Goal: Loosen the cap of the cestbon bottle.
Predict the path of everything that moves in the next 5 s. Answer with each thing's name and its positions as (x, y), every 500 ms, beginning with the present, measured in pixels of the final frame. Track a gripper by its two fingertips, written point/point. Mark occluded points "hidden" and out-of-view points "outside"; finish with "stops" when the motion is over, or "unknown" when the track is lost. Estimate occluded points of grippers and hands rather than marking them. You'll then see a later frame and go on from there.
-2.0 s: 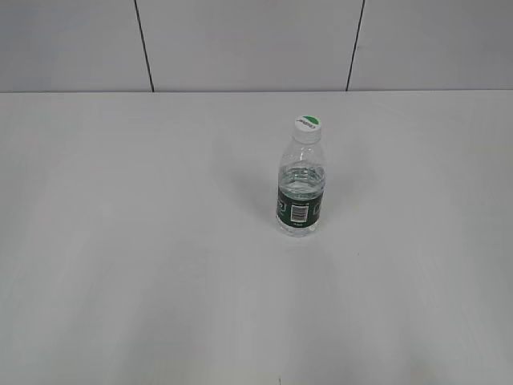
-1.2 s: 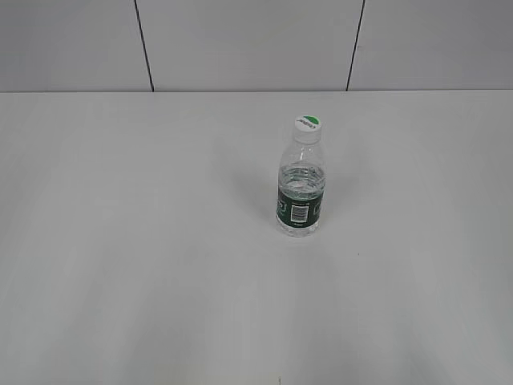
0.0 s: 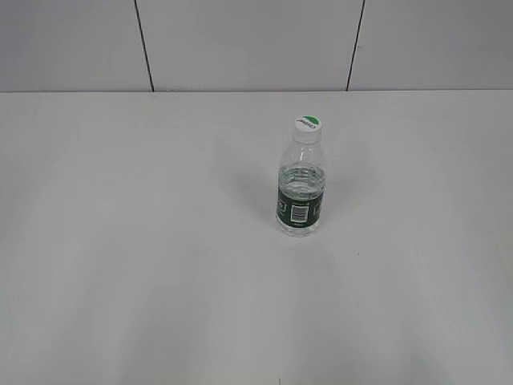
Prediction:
robot's left gripper: outside outside outside outside outside outside/(48, 55) (28, 64)/(74, 73) (71, 94)/(111, 108) (90, 124)/(127, 138) (145, 131)/(175, 156) (188, 139)/(211, 165)

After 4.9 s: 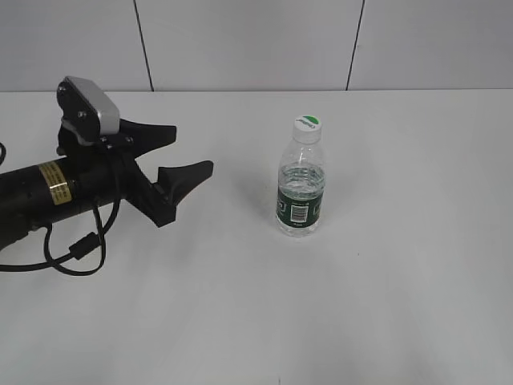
clear water bottle with green label: (301, 184) (301, 184) (301, 184) (301, 184) (301, 184) (301, 184) (301, 184) (301, 184) (301, 184) (305, 196) (309, 206)
white and green bottle cap: (307, 128) (307, 128) (307, 128) (307, 128) (307, 128) (307, 128) (307, 128) (307, 128) (307, 128) (312, 140) (317, 152)
robot's left gripper: (183, 139)/(207, 164) (207, 162)/(227, 190) (231, 173)/(246, 205) (257, 179)/(269, 212) (275, 185)/(287, 216) (286, 191)/(301, 221) (292, 182)/(308, 210) (304, 178)/(322, 206) (306, 181)/(321, 206) (316, 200)/(325, 224) (321, 211)/(326, 236)

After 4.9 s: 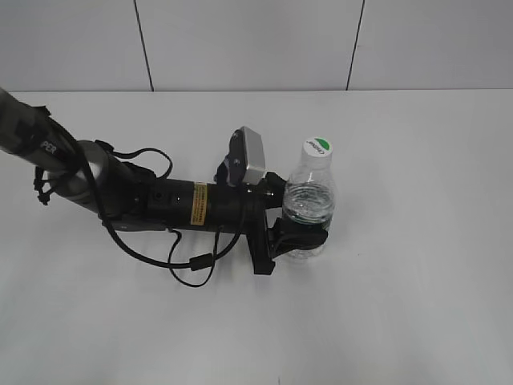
robot's right gripper: outside outside outside outside (419, 71)/(455, 63) (312, 100)/(346, 95) (298, 120)/(331, 116) (301, 130)/(334, 126) (299, 143)/(331, 138) (301, 145)/(330, 140) (303, 150)/(325, 144)

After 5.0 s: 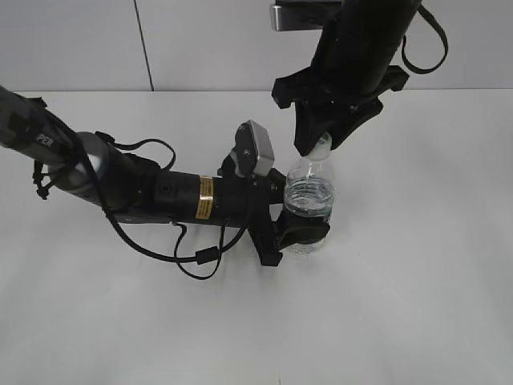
robot's right gripper: (303, 150)/(325, 144) (313, 154)/(314, 137) (317, 156)/(304, 137) (317, 156)/(305, 136) (318, 148)/(310, 110) (293, 118)/(336, 112) (290, 137)/(336, 137) (296, 147)/(328, 146) (304, 150)/(323, 142) (311, 153)/(314, 136) (323, 154)/(307, 136)

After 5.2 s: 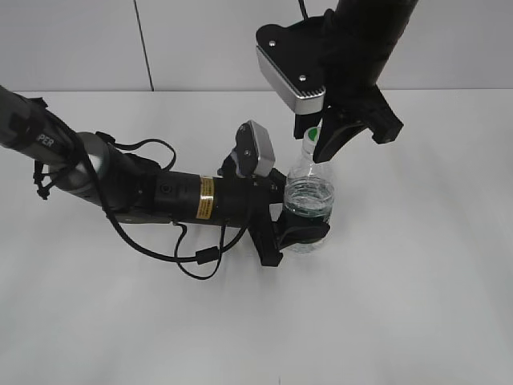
white and green bottle cap: (317, 141) (317, 141) (314, 140) (315, 140) (315, 140) (315, 140) (316, 140) (312, 133) (308, 127) (307, 113) (357, 77)
robot's right gripper: (324, 154)/(307, 136) (324, 154)/(307, 136) (320, 144)/(302, 113) (304, 105)/(333, 92) (295, 128)/(331, 126) (298, 143)/(332, 139) (304, 142)/(327, 139) (319, 148)/(313, 129) (321, 146)/(302, 128) (317, 124)/(299, 103) (356, 82)/(361, 61)

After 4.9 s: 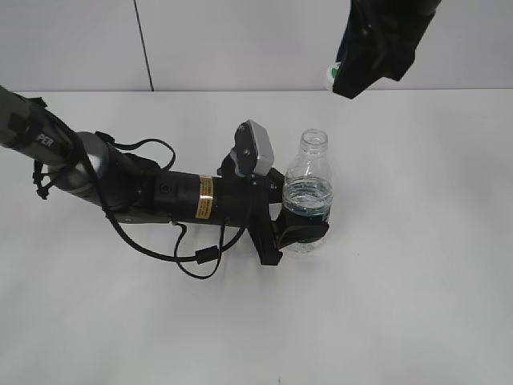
clear water bottle with green label: (308, 196) (308, 196) (308, 196) (308, 195) (307, 194) (306, 190) (306, 189) (302, 183) (297, 180) stops
white and green bottle cap: (339, 77) (413, 79) (446, 131) (419, 174) (403, 201) (397, 211) (396, 215) stops
robot's left gripper: (314, 206)/(322, 229) (314, 206)/(322, 229) (314, 206)/(322, 229) (314, 206)/(322, 229) (314, 205)/(322, 228) (312, 198)/(321, 221) (311, 198)/(320, 220) (294, 205)/(306, 236) (277, 193)/(286, 225) (234, 149)/(243, 183) (97, 63)/(128, 89)
robot's right gripper: (341, 91)/(340, 69) (392, 74)/(409, 61) (432, 137)/(453, 132) (408, 175)/(429, 172) (391, 207)/(410, 205) (388, 214)/(407, 212) (382, 214)/(412, 211) (378, 215)/(414, 212) (380, 200)/(417, 197) (387, 170)/(425, 167) (395, 159)/(434, 156)

